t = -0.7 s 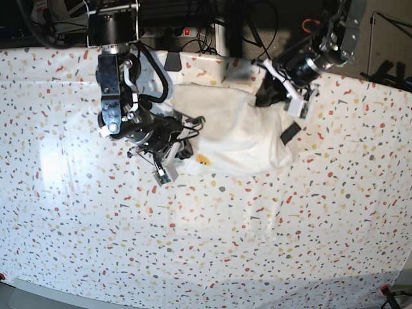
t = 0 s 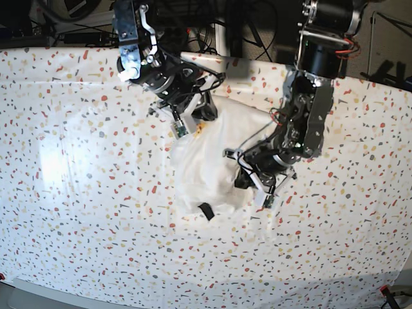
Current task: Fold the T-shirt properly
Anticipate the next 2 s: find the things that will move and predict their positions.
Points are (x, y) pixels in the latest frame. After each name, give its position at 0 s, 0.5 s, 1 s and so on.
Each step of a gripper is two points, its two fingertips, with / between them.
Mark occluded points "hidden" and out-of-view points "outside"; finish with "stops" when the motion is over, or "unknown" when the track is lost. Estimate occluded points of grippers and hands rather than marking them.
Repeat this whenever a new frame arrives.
robot's left gripper: (240, 182)/(240, 182) (283, 176)/(283, 176) (307, 67)/(307, 67) (329, 14)/(329, 14) outside
robot's right gripper: (229, 113)/(229, 114) (155, 113)/(154, 113) (139, 27)/(138, 27) outside (130, 1)/(129, 1)

